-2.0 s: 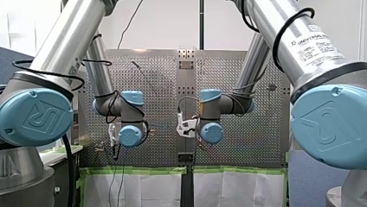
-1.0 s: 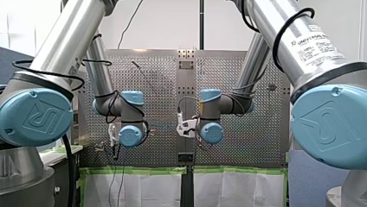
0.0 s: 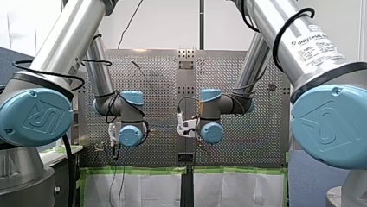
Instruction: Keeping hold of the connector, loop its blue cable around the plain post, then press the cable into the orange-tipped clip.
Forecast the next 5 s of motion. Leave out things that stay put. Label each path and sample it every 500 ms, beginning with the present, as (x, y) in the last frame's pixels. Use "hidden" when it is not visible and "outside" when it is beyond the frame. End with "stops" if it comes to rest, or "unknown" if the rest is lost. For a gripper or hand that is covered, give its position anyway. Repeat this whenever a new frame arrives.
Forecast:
blue cable with connector: (136, 138) (136, 138) (136, 138) (136, 138) (136, 138) (136, 139) (134, 141) (132, 143) (136, 139) (136, 130) (133, 121)
robot's left gripper: (144, 126) (144, 126) (144, 126) (144, 126) (144, 126) (144, 126) (142, 128) (140, 131) (145, 128) (143, 111) (140, 93)
robot's right gripper: (197, 122) (197, 122) (197, 122) (197, 122) (197, 122) (197, 122) (198, 126) (200, 138) (199, 134) (195, 114) (196, 89)

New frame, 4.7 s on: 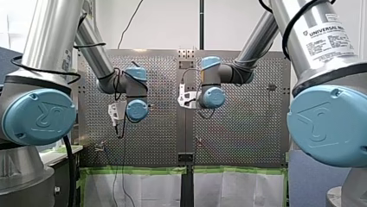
blue cable with connector: (135, 127) (132, 117) (131, 107) (129, 103) (125, 100) (124, 99) (122, 100) (121, 101) (122, 103) (123, 106) (124, 109)
robot's left gripper: (139, 105) (139, 87) (134, 66) (132, 54) (129, 52) (124, 51) (120, 53) (121, 61) (122, 67) (123, 75) (125, 74)
robot's right gripper: (196, 103) (195, 80) (193, 73) (192, 65) (190, 54) (189, 48) (187, 53) (186, 57) (186, 62) (183, 78) (179, 93)

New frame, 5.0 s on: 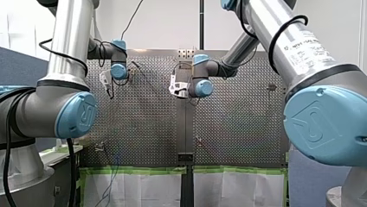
blue cable with connector: (124, 109) (125, 110) (126, 114) (127, 116) (130, 117) (135, 118) (139, 119) stops
robot's left gripper: (125, 74) (123, 75) (126, 83) stops
robot's right gripper: (179, 93) (178, 112) (177, 127) (181, 148) (187, 165) (195, 183) (202, 198) (202, 191) (205, 174) (208, 160) (215, 162)

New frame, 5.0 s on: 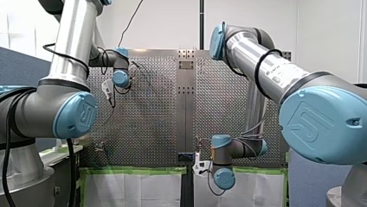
robot's left gripper: (127, 85) (127, 84) (127, 84) (129, 85) (133, 87) (135, 84) (127, 88) (121, 69) (124, 52) (129, 56) (129, 46)
robot's right gripper: (215, 162) (224, 165) (228, 152) (224, 153) (223, 154) stops

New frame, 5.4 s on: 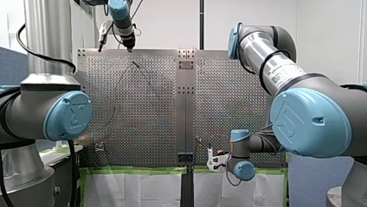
robot's left gripper: (131, 47) (129, 54) (125, 55) (126, 54) (136, 52) (147, 58) (151, 67) (151, 66) (151, 67) (151, 70) (151, 73)

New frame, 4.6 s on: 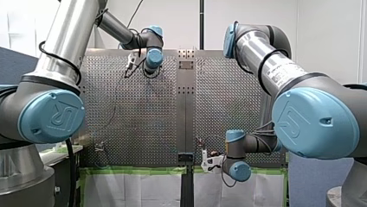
robot's left gripper: (150, 70) (151, 75) (151, 78) (149, 80) (149, 90) (149, 98) (152, 109) (155, 119) (156, 131) (157, 146) (161, 149)

